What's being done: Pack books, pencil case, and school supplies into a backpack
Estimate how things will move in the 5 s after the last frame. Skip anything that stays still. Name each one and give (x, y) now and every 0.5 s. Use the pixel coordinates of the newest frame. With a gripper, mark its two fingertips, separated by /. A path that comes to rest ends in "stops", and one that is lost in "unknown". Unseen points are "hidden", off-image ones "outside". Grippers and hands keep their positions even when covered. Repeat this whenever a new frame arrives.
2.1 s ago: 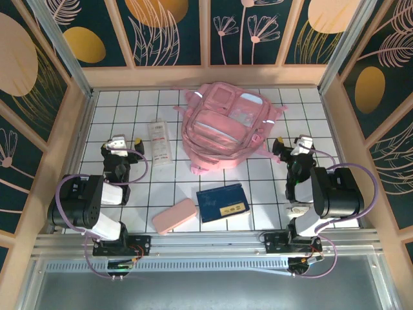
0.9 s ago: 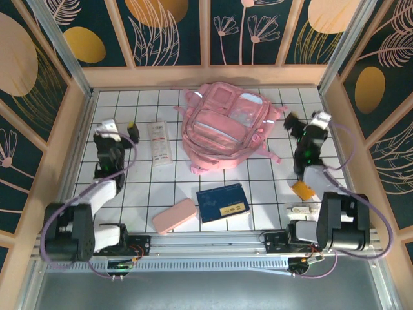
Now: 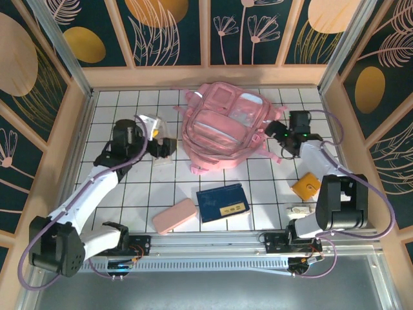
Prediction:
robot's left gripper: (160, 132)/(177, 140) (209, 137)/(213, 154) (211, 151)/(211, 159) (209, 148)/(209, 148) (211, 145)/(211, 145) (212, 145)/(212, 145) (212, 141)/(212, 141) (214, 139)/(214, 139) (214, 138)/(214, 138) (218, 139)/(218, 139) (222, 143)/(222, 143)
robot's right gripper: (268, 131)/(284, 141) (262, 142)/(271, 147) (262, 139)/(272, 143) (261, 146)/(270, 140) (260, 148)/(263, 144) (264, 143)/(264, 143) (266, 148)/(274, 138) (265, 142)/(270, 135) (266, 140)/(266, 140) (259, 146)/(259, 146) (257, 153)/(257, 153)

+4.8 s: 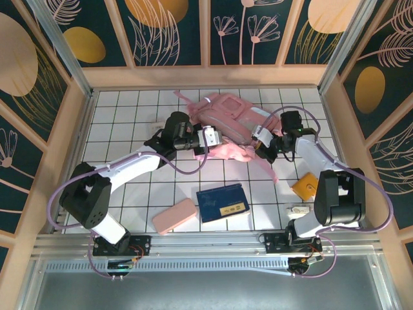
pink backpack: (233, 125) (236, 125) (239, 125) (244, 129) (245, 134) (245, 133) (244, 131) (244, 129) (243, 127) stops
robot's left gripper: (222, 139)/(222, 139) (217, 154)/(217, 154) (216, 139)/(216, 139) (217, 133)/(217, 134) (205, 128)/(213, 141) (222, 167)/(230, 173) (220, 159)/(228, 161) (216, 147)/(223, 150) (220, 165)/(226, 172) (228, 158)/(234, 166) (229, 153)/(234, 158)
robot's right gripper: (253, 151)/(253, 151) (261, 153)/(261, 153) (255, 158)/(255, 158) (242, 163)/(242, 163) (233, 154)/(239, 151) (252, 156)/(258, 146) (250, 176)/(250, 168) (241, 164)/(242, 155) (237, 161)/(237, 161) (233, 155)/(233, 155) (233, 154)/(233, 154)

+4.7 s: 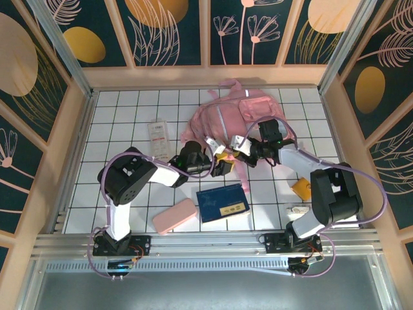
pink backpack: (241, 126) (241, 127) (241, 128) (242, 130) (246, 134) stops
robot's left gripper: (229, 156)/(235, 164) (230, 153)/(230, 153) (222, 158)/(222, 158) (197, 147)/(197, 147) (191, 148)/(193, 149) (194, 139)/(198, 149) (197, 143)/(199, 153) (201, 143)/(202, 151) (204, 149)/(204, 149) stops
robot's right gripper: (233, 154)/(233, 154) (234, 153)/(234, 153) (235, 156)/(235, 156) (242, 158)/(242, 158) (238, 171)/(239, 161) (213, 166)/(213, 158) (216, 160)/(216, 160) (218, 155)/(218, 155) (219, 155)/(219, 154) (225, 164)/(228, 153) (226, 159)/(226, 159)

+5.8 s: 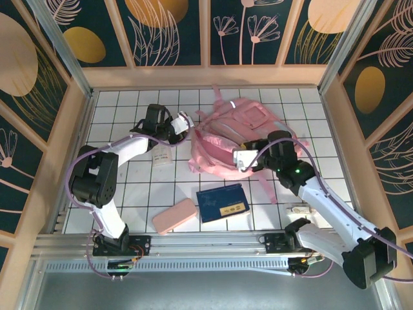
pink backpack: (243, 138) (245, 142) (245, 142) (236, 138) (227, 134) (219, 131) stops
robot's left gripper: (189, 129)/(189, 129) (195, 138)/(195, 138) (196, 136)/(196, 136) (195, 138)/(195, 138) (189, 146)/(189, 146) (198, 157)/(198, 157) stops
robot's right gripper: (242, 147)/(242, 147) (219, 157)/(237, 145) (237, 167)/(246, 185) (237, 175)/(238, 180) (254, 124)/(254, 124) (248, 133)/(258, 135) (220, 162)/(219, 153) (242, 161)/(241, 155) (244, 157)/(242, 150) (248, 155)/(248, 148) (247, 157)/(246, 151)

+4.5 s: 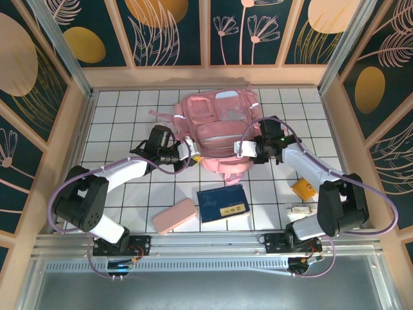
pink backpack: (219, 132) (219, 132) (220, 132) (225, 131) (223, 147) (223, 148) (223, 147) (223, 143) (217, 134) (213, 130) (212, 130)
robot's left gripper: (200, 159)/(200, 159) (200, 159)/(200, 159) (200, 157)/(200, 157) (185, 137)/(185, 137) (185, 127)/(185, 127) (178, 119)/(187, 132) (198, 108)/(202, 131) (209, 113)/(209, 116) (198, 98)/(199, 100) (194, 97)/(196, 99) (195, 107)/(196, 109)
robot's right gripper: (248, 155)/(248, 148) (247, 157)/(246, 151) (247, 142)/(247, 142) (243, 119)/(243, 119) (232, 123)/(232, 123) (232, 122)/(232, 122) (233, 123)/(233, 123) (225, 150)/(228, 126) (238, 125)/(257, 109) (251, 120)/(273, 126) (240, 162)/(259, 172)

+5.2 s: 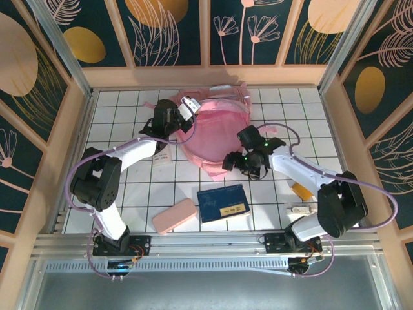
dark blue book: (223, 203) (223, 203) (222, 197) (222, 191) (221, 186) (219, 184) (219, 178) (228, 162) (237, 146) (251, 135) (264, 132)
robot's left gripper: (195, 107)/(196, 109) (194, 109)/(196, 111) (196, 112)/(198, 116) (198, 120)/(203, 130) (203, 154)/(205, 169) (210, 160)/(209, 176) (210, 173)/(210, 174) (211, 165)/(211, 167) (215, 152)/(212, 163) (210, 138)/(210, 160) (212, 149)/(210, 160)
robot's right gripper: (226, 170)/(243, 174) (236, 198)/(252, 202) (236, 210)/(242, 213) (241, 199)/(241, 199) (237, 178)/(237, 178) (226, 180)/(226, 180) (223, 179)/(231, 166) (229, 181)/(239, 161) (233, 168)/(234, 167) (263, 138)/(264, 138) (265, 145)/(266, 144)

